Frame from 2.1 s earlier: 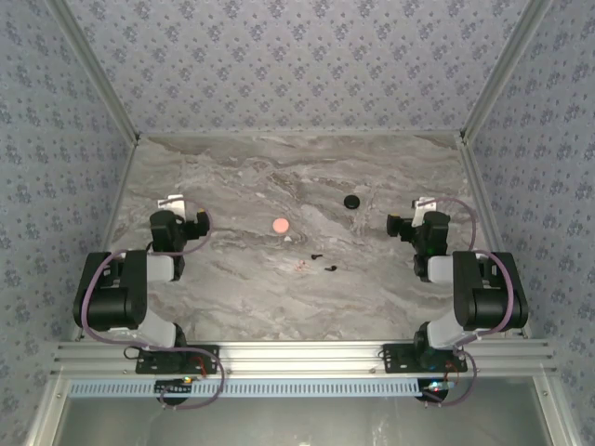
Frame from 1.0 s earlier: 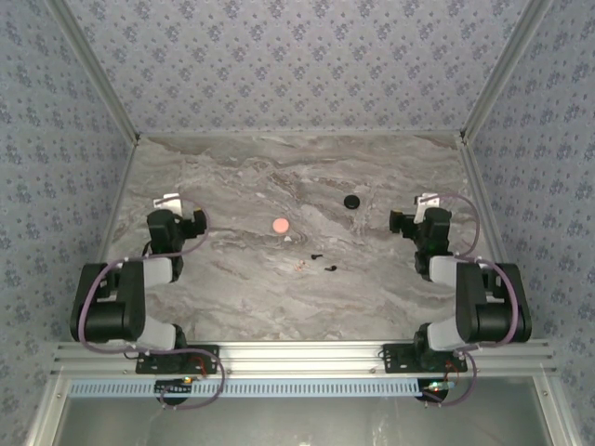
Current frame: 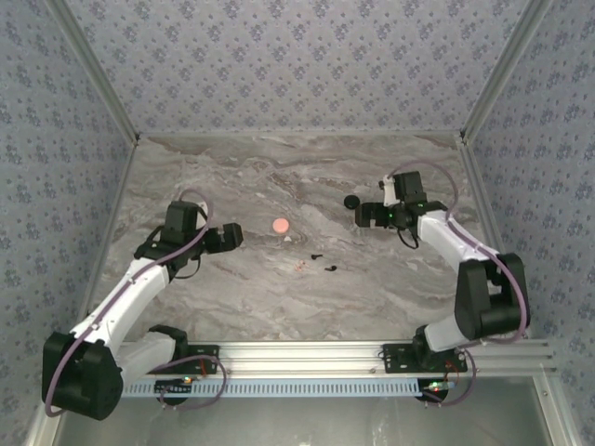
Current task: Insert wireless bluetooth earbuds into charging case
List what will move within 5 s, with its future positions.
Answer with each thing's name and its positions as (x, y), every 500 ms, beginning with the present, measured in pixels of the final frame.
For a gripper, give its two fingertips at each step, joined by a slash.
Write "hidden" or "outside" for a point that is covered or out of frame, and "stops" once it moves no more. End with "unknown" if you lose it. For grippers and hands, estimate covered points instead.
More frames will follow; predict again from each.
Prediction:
round black charging case: (351, 202) (351, 202) (351, 202) (349, 208) (346, 217) (339, 222) (329, 225) stops
robot's left gripper: (208, 235)/(238, 230) (212, 240)/(242, 235) (211, 240)/(241, 235) (210, 239)/(240, 234) (210, 240)/(240, 235) (215, 241)/(245, 236) (241, 233)/(270, 230) (286, 223)/(307, 219) (306, 223)/(318, 218) (315, 228)/(326, 224) (318, 227)/(328, 222)
robot's right gripper: (360, 216)/(390, 216) (350, 202)/(370, 200) (342, 201)/(361, 199) (344, 203)/(358, 201) (341, 211)/(355, 210) (325, 225)/(341, 226) (316, 219)/(337, 221) (338, 216)/(351, 218) (335, 221)/(342, 223) (334, 225)/(339, 227) (332, 224)/(337, 225)

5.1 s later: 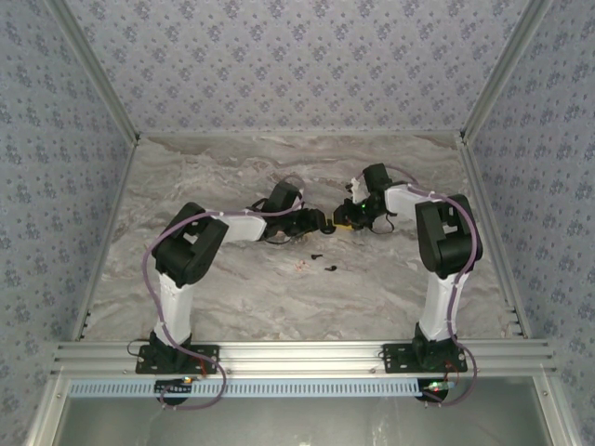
round black charging case: (327, 226) (328, 226) (329, 225) (329, 225) (321, 215) (309, 198) (306, 198) (305, 199) (306, 198) (305, 197) (307, 192)
robot's left gripper: (318, 226)/(328, 222) (323, 225)/(332, 221) (326, 224)/(332, 220) (327, 224)/(333, 221) (328, 224)/(332, 221) (308, 196)/(312, 195) (304, 192)/(307, 193) (304, 194)/(307, 195) (305, 194)/(307, 195) (305, 193)/(307, 195) (300, 193)/(306, 196)
robot's right gripper: (333, 223)/(337, 225) (333, 222)/(337, 223) (334, 221)/(338, 223) (333, 222)/(337, 224) (339, 224)/(346, 227) (344, 200)/(353, 202) (323, 198)/(328, 196) (313, 196)/(316, 192) (311, 197)/(313, 194) (310, 198)/(311, 197) (314, 190)/(315, 188)

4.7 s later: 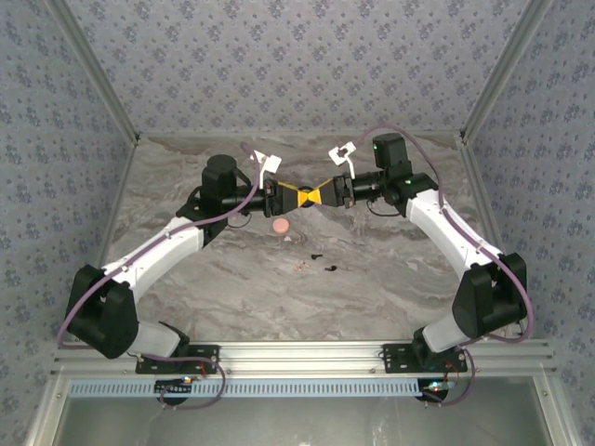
round black charging case: (305, 197) (308, 189) (307, 189) (307, 189) (306, 190) (305, 192) (311, 199) (315, 205) (317, 207) (310, 204) (296, 207)
robot's left gripper: (304, 192)/(307, 195) (299, 192)/(305, 195) (302, 187)/(307, 191) (306, 189)/(309, 192) (308, 191)/(310, 192) (305, 191)/(307, 194) (311, 197)/(313, 202) (316, 203)/(318, 208) (318, 209)/(319, 214) (312, 202)/(314, 207) (295, 210)/(298, 213)
robot's right gripper: (311, 196)/(312, 195) (314, 188)/(315, 187) (314, 188)/(314, 187) (313, 189)/(313, 188) (313, 192)/(315, 190) (323, 197)/(331, 191) (318, 207)/(327, 199) (318, 205)/(328, 198) (322, 199)/(334, 192) (327, 195)/(341, 189) (335, 233)/(346, 230)

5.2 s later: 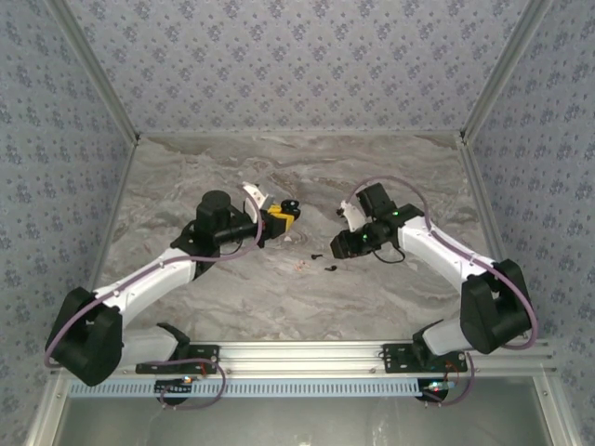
robot's right gripper: (332, 252)/(339, 251) (320, 275)/(324, 274) (326, 279)/(329, 278) (331, 271)/(334, 270) (336, 263)/(339, 262) (336, 256)/(343, 255) (328, 253)/(343, 253) (328, 255)/(340, 256) (325, 254)/(335, 255) stops

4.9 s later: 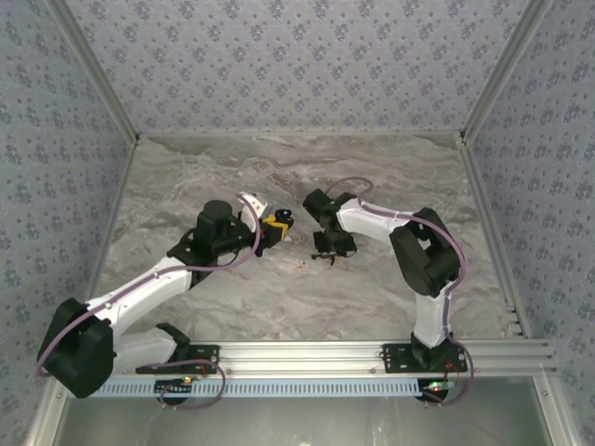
round black charging case: (284, 219) (284, 219) (284, 218) (284, 218) (284, 218) (284, 219) (285, 220) (286, 222) (291, 218) (296, 213) (300, 205)
robot's left gripper: (283, 221)/(286, 224) (282, 221)/(286, 224) (282, 220)/(286, 224) (282, 220)/(286, 224) (282, 220)/(286, 224) (282, 220)/(286, 224) (281, 220)/(285, 223) (285, 223)/(289, 226) (291, 220)/(294, 222) (296, 214)/(299, 216) (301, 203)/(304, 207)
robot's right gripper: (328, 257)/(333, 256) (330, 259)/(338, 256) (331, 258)/(341, 256) (331, 259)/(339, 258) (332, 259)/(338, 259) (333, 260)/(337, 259) (332, 253)/(336, 252) (329, 225)/(333, 224) (320, 202)/(324, 201) (310, 197)/(313, 195) (300, 196)/(303, 194)

